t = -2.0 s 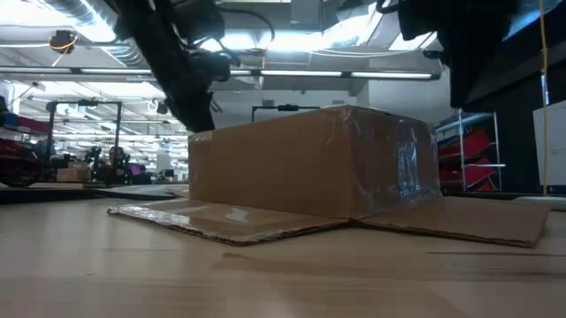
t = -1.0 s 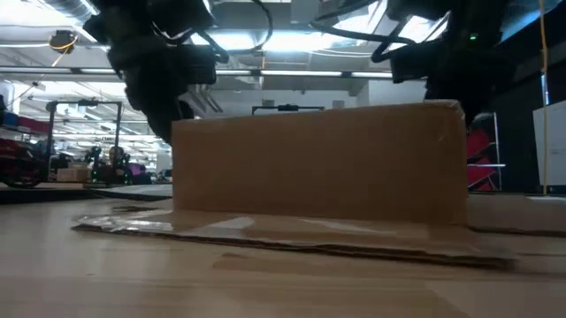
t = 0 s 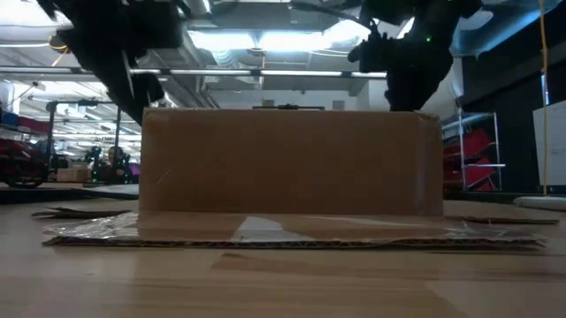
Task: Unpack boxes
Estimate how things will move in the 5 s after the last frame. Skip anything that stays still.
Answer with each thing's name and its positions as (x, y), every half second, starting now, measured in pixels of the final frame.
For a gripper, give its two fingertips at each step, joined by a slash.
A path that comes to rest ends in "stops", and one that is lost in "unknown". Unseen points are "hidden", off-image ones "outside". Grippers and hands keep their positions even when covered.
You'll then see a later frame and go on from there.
left gripper: (147, 130)/(153, 128) (189, 86)/(185, 91) (212, 40)/(211, 71) (212, 40)/(212, 70) (212, 41)/(214, 69) (215, 42)/(217, 68) (221, 43)/(223, 67) (229, 43)/(230, 66) (245, 41)/(244, 67) (255, 42)/(252, 69) (257, 47)/(252, 73)
right gripper: (392, 130)/(398, 130) (379, 119)/(385, 119) (377, 119)/(383, 119) (377, 119)/(383, 119) (377, 119)/(383, 119) (377, 119)/(383, 119) (377, 119)/(383, 119) (375, 119)/(382, 119) (369, 120)/(376, 120) (363, 121)/(371, 121) (358, 123)/(366, 123)

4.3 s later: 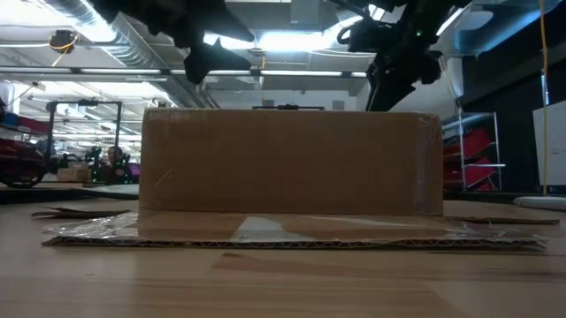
gray box cutter: (544, 203) (544, 203) (544, 203) (544, 203) (544, 203) (544, 203) (543, 203) (531, 203) (511, 204) stops
left gripper: (255, 40)/(252, 67) (256, 45)/(252, 71) (258, 50)/(251, 75) (259, 56)/(251, 79) (264, 75)/(255, 95) (267, 87)/(258, 105) (266, 84)/(256, 104) (266, 84)/(256, 104) (265, 83)/(256, 105) (253, 89)/(245, 109) (251, 85)/(243, 107)
right gripper: (365, 120)/(372, 120) (360, 122)/(368, 122) (355, 124)/(363, 124) (350, 126)/(359, 126) (422, 152)/(440, 148) (485, 181)/(508, 174) (515, 206)/(539, 198) (491, 194)/(530, 198) (465, 180)/(522, 198) (467, 185)/(523, 199) (471, 194)/(518, 199)

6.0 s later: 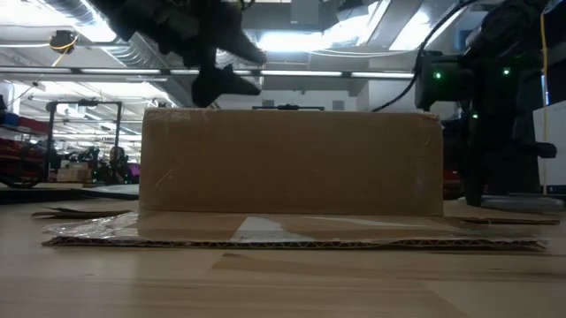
gray box cutter: (516, 204) (463, 143) (392, 26) (343, 35) (341, 41) (343, 40) (348, 42) (354, 39) stops
left gripper: (266, 61)/(261, 92) (278, 57)/(269, 87) (284, 9)/(276, 41) (282, 4)/(281, 36) (281, 25)/(279, 56) (272, 73)/(262, 102) (249, 111)/(231, 130) stops
right gripper: (473, 207)/(498, 201) (446, 144)/(457, 139) (368, 24)/(379, 18) (320, 34)/(333, 27) (317, 40)/(330, 33) (318, 40)/(331, 33) (325, 42)/(337, 34) (328, 39)/(341, 33) stops

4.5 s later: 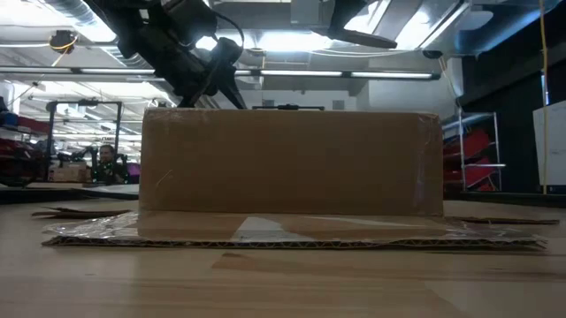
gray box cutter: (355, 38) (355, 38) (355, 38) (355, 38) (355, 38) (353, 38) (350, 40) (342, 33) (334, 25) (332, 4) (330, 2)
left gripper: (248, 113)/(229, 131) (248, 113)/(229, 131) (248, 113)/(229, 131) (248, 113)/(229, 131) (248, 113)/(229, 131) (248, 113)/(229, 131) (268, 75)/(257, 104) (265, 85)/(249, 109) (260, 97)/(240, 116) stops
right gripper: (328, 38)/(341, 32) (328, 38)/(341, 32) (328, 38)/(341, 32) (328, 38)/(341, 32) (328, 38)/(341, 32) (327, 38)/(340, 32) (322, 37)/(335, 31) (311, 28)/(326, 23) (302, 19)/(317, 15) outside outside

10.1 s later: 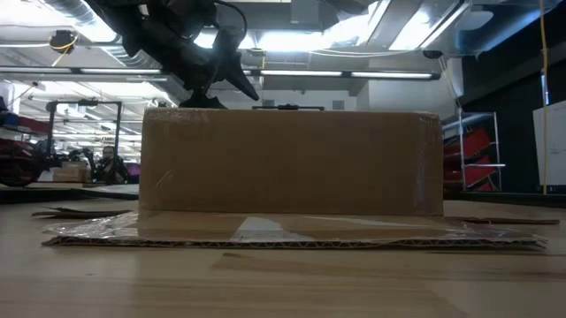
gray box cutter: (341, 3) (341, 1) (339, 1) (337, 9) (340, 46) (344, 83) hidden hidden hidden hidden hidden
left gripper: (258, 100)/(236, 117) (258, 100)/(236, 117) (258, 100)/(236, 117) (258, 100)/(236, 117) (259, 98)/(238, 117) (260, 97)/(240, 116) (259, 81)/(244, 108) (257, 55)/(249, 95) (280, 69)/(275, 96) (300, 83)/(297, 99) (306, 100)/(300, 111)
right gripper: outside outside outside outside outside (307, 95)/(324, 92) (303, 104)/(317, 102) (295, 119)/(306, 118) (319, 106)/(327, 106) (341, 97)/(346, 96) (352, 100)/(357, 99)

